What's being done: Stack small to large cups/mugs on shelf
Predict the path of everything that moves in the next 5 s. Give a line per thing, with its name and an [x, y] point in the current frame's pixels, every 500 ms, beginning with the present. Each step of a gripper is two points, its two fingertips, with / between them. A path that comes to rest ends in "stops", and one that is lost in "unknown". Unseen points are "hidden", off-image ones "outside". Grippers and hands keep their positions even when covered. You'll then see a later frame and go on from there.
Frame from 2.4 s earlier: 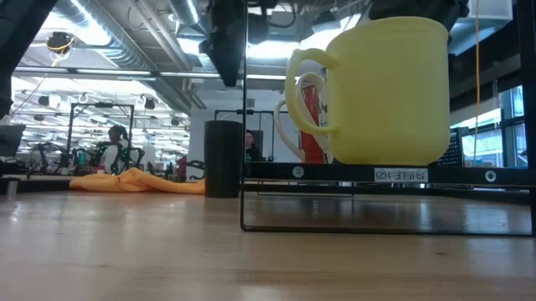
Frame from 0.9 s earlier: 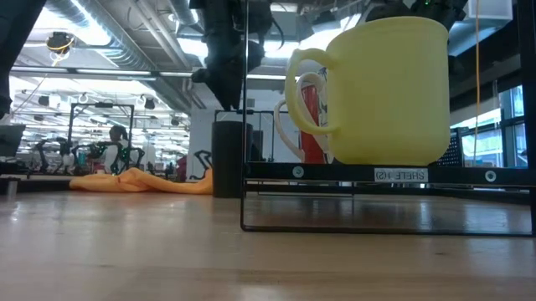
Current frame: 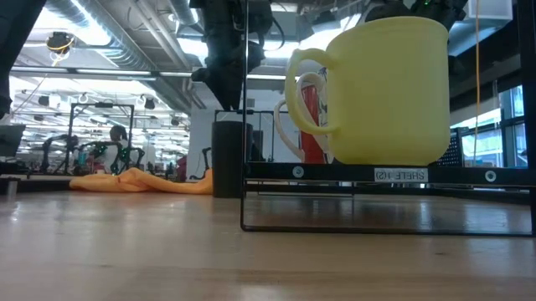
black cup: [232, 159] [232, 159] [232, 159] [231, 159] [236, 159] [236, 159] [236, 159] [235, 159] [253, 135] [276, 105] [282, 115]
robot's left gripper: [229, 112]/[235, 110] [231, 111]/[238, 109] [229, 113]/[236, 111] [211, 128]/[216, 126] [223, 130]/[229, 128] [223, 130]/[227, 129] [226, 129]/[226, 129] [226, 129]/[226, 129] [239, 102]/[239, 102] [259, 78]/[259, 78] [276, 84]/[276, 84]

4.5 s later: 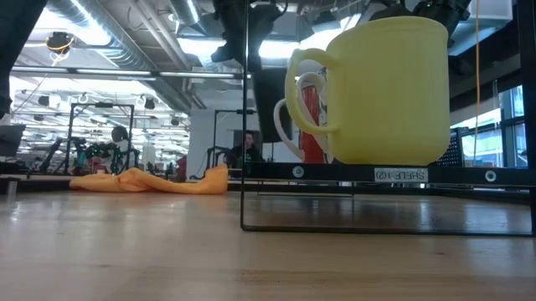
black cup: [276, 105] [282, 115] [288, 125] [291, 134] [278, 136] [271, 136] [271, 136] [279, 136] [292, 136] [298, 136] [307, 136]
robot's left gripper: [259, 78]/[259, 78] [276, 84]/[276, 84] [291, 92]/[291, 92] [291, 94]/[291, 94] [288, 97]/[288, 97] [278, 98]/[278, 98] [241, 116]/[242, 116] [266, 125]/[266, 125] [261, 126]/[261, 126] [274, 121]/[274, 121] [287, 117]/[287, 117]
robot's right gripper: [390, 88]/[409, 98] [389, 88]/[409, 98] [390, 89]/[410, 99] [389, 90]/[409, 100] [390, 90]/[410, 100] [397, 94]/[417, 102] [399, 94]/[419, 102] [407, 97]/[427, 104] stops

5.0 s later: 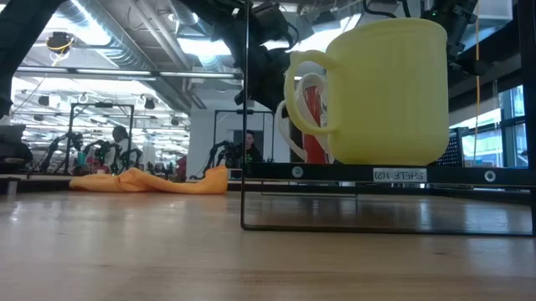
robot's left gripper: [287, 117]/[287, 117] [290, 116]/[290, 116] [288, 102]/[288, 102] outside outside outside outside outside outside outside outside
robot's right gripper: [407, 98]/[427, 105] [407, 98]/[427, 105] [405, 94]/[424, 102] outside/[357, 16] outside outside outside outside outside outside outside

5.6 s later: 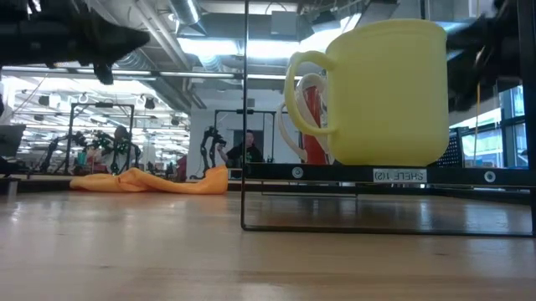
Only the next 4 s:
robot's left gripper: [151, 36]/[151, 36] [151, 96]/[151, 96] [150, 101]/[150, 101] stops
robot's right gripper: [431, 28]/[422, 54] [423, 61]/[420, 83] [422, 66]/[419, 82] stops

